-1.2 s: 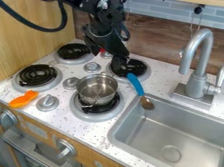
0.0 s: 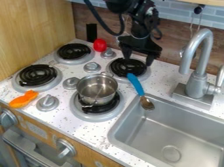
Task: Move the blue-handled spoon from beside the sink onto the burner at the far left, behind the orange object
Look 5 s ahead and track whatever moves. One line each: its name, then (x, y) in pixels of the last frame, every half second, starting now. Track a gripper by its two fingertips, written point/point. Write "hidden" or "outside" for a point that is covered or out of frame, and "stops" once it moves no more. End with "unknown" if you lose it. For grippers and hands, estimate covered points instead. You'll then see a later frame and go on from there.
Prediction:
blue-handled spoon: (141, 92) (141, 92) (141, 92) (141, 92) (141, 92) (141, 92) (143, 92) (143, 92) (149, 75) (125, 58) (77, 46)
black robot gripper: (127, 60)/(148, 66) (135, 66)/(159, 73) (133, 74)/(155, 80) (129, 82)/(150, 86) (129, 85)/(151, 89) (130, 89)/(151, 93) (135, 90)/(151, 93) (139, 91)/(149, 92) (143, 73)/(156, 75) (120, 57)/(132, 57) (71, 47)/(83, 47)

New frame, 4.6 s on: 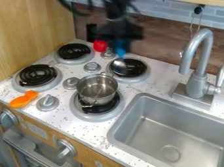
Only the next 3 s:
blue-handled spoon: (120, 54) (71, 49) (42, 60) (33, 67) (35, 71) stops
black robot gripper: (115, 53)/(127, 53) (65, 49)/(77, 49) (37, 59)/(49, 59) (29, 66)/(40, 66) (28, 69)/(43, 70) (22, 58)/(42, 59) (20, 46)/(41, 48)

